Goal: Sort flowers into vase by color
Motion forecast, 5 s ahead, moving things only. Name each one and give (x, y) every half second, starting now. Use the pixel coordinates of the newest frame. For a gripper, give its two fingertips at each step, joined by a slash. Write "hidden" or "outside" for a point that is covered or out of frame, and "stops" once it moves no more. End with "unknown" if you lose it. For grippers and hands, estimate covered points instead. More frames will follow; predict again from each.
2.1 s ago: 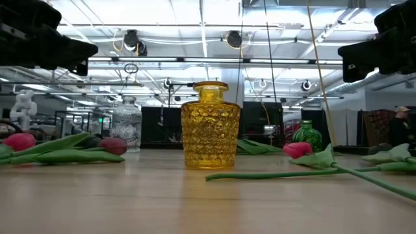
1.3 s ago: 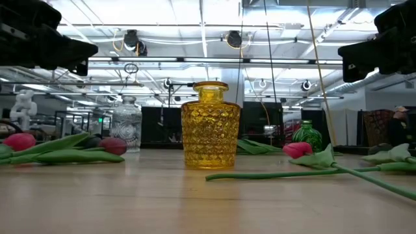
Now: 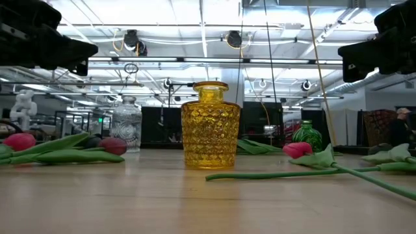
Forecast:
robot's right gripper: (339, 51)/(339, 51) (339, 51)/(339, 51) (339, 51)/(339, 51) (339, 51)/(339, 51) (339, 51)/(339, 51) (339, 51)/(339, 51) (339, 51)/(339, 51) (339, 52)/(339, 52) (339, 52)/(339, 52) (338, 1)/(338, 1) outside

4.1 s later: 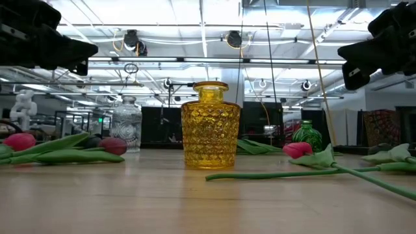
robot's left gripper: (96, 49)/(95, 49) (96, 48)/(95, 47) (98, 47)/(97, 47) (111, 46)/(110, 45) (130, 8)/(130, 7) (169, 24)/(169, 23) (164, 43)/(164, 42) (163, 48)/(163, 48) stops
robot's right gripper: (338, 52)/(338, 52) outside outside (301, 14)/(301, 14) (292, 26)/(292, 26) (286, 39)/(286, 39) (263, 71)/(263, 71) (233, 82)/(233, 82) (241, 99)/(241, 99) (249, 121)/(250, 121) (237, 130)/(239, 130)

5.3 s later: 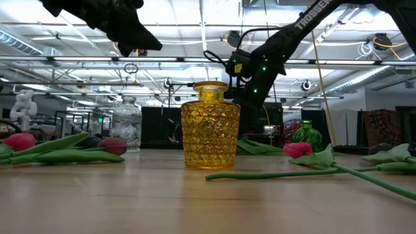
dark red tulip: (259, 145) (259, 145) (259, 145) (257, 137) (255, 125) (271, 50) (269, 6) (239, 7) (210, 9) stops
robot's left gripper: (161, 47)/(161, 47) (161, 48)/(161, 47) (161, 48)/(161, 47) (161, 48)/(161, 47) (161, 48)/(161, 47) (162, 46)/(162, 45) (179, 18)/(179, 17) outside (209, 3)/outside outside outside
robot's right gripper: (233, 137)/(235, 137) (235, 140)/(237, 139) (234, 149)/(236, 148) (236, 152)/(236, 152) (226, 118)/(226, 118) (238, 15)/(238, 15) outside outside outside outside outside

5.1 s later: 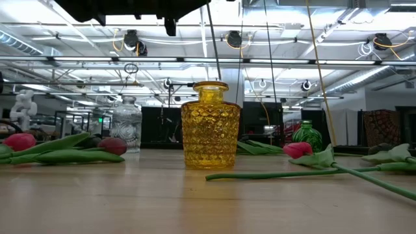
dark red tulip: (209, 10) (182, 6) (146, 4) (130, 16) (127, 33) (124, 51) (118, 66) (119, 70) stops
robot's left gripper: outside outside outside (128, 22)/(128, 21) (126, 40)/(126, 40) (126, 56)/(126, 55) (123, 73)/(125, 68) (110, 85)/(112, 78) (112, 41)/(108, 26) (111, 5)/outside outside
robot's right gripper: outside outside outside/(235, 6) outside/(235, 15) outside/(234, 12) outside/(232, 6) outside/(230, 8) outside/(230, 8) (233, 11)/(233, 25) (237, 86)/(241, 89) (250, 125)/(251, 123)

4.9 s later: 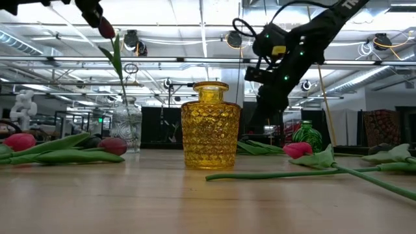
black tulip: (272, 146) (270, 142) (268, 137) (263, 119) (257, 62) hidden (310, 20) (309, 29) (309, 30) (310, 37) (311, 44)
robot's left gripper: outside (149, 0)/outside (156, 1)/outside (157, 1)/outside outside outside outside outside (194, 7)/outside (195, 10)/outside (194, 6)/outside
robot's right gripper: (248, 126)/(249, 124) (252, 145)/(254, 143) (252, 156)/(253, 154) (234, 108)/(234, 108) (253, 1)/(253, 1) outside outside outside (302, 1)/(302, 1) (307, 4)/(307, 4) (305, 12)/(305, 12)

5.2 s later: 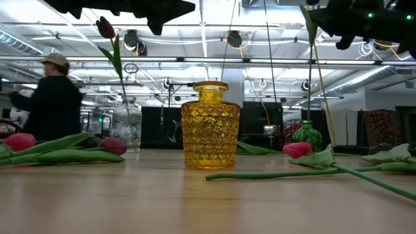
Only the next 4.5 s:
black tulip: (311, 47) (317, 61) (314, 68) (309, 75) (306, 81) (304, 87) stops
robot's left gripper: (194, 6)/outside (194, 5)/outside (194, 6)/outside (197, 15)/(195, 4) (197, 15)/(195, 4) (198, 10)/outside (200, 11)/(200, 0) (217, 19)/(218, 9) (241, 76)/(247, 72) (244, 105)/(249, 105)
robot's right gripper: (308, 15)/(308, 15) (319, 22)/(319, 22) (312, 33)/(313, 35) (305, 39)/(308, 47) (301, 49)/(306, 59) (302, 61)/(308, 71) (308, 41)/(310, 55) (319, 31)/(321, 43) (334, 36)/(334, 44) (340, 23)/(338, 33)

